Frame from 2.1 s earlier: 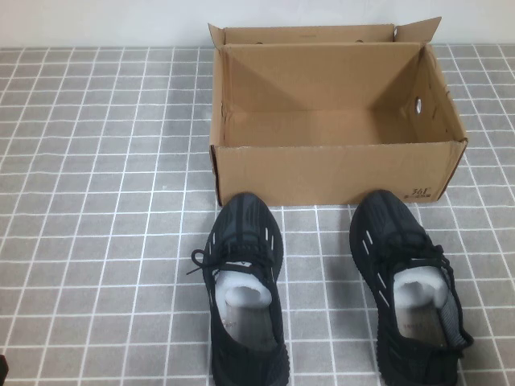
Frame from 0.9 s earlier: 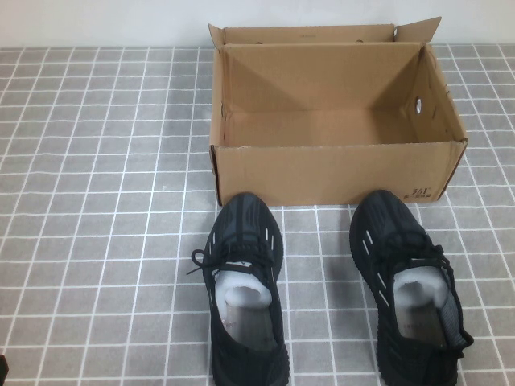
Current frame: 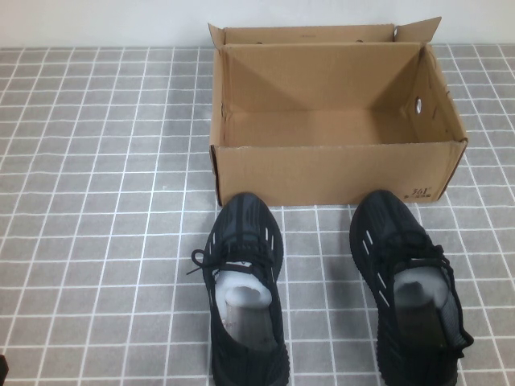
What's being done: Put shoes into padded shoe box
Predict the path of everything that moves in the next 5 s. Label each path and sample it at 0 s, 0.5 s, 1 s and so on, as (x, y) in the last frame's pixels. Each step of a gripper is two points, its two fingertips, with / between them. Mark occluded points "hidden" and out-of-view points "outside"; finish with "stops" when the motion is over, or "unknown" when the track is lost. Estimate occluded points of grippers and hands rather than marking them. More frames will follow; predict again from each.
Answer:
black knit sneaker: (408, 291) (408, 291) (408, 291) (408, 291) (408, 291) (403, 270) (398, 250) (389, 211) (364, 152) (341, 127) (351, 114)
robot's right gripper: outside outside (475, 261)/(475, 261) (438, 288)/(447, 254) (424, 280)/(432, 249) (429, 263)/(430, 262) (437, 235)/(437, 235) (424, 125)/(425, 125) (371, 82)/(371, 81) (355, 76)/(355, 76) (387, 59)/(387, 59)

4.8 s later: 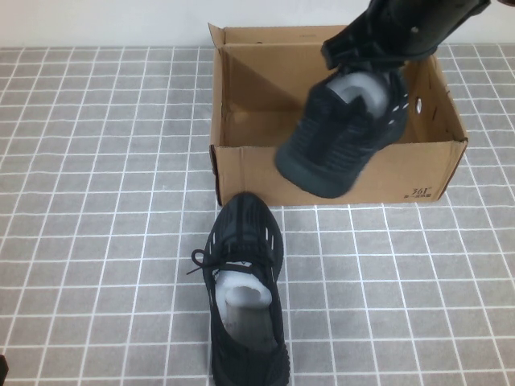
black knit sneaker: (345, 129) (359, 92) (326, 50) (326, 54) (326, 81) (328, 93) (328, 100) (326, 107) stops
robot's right gripper: (374, 66)/(375, 66) (382, 42)/(382, 42) (349, 11)/(350, 11) (341, 12)/(341, 12) (336, 50)/(336, 51) (333, 58)/(333, 59) (331, 75)/(332, 75) (322, 70)/(344, 75) (327, 12)/(353, 16) outside outside

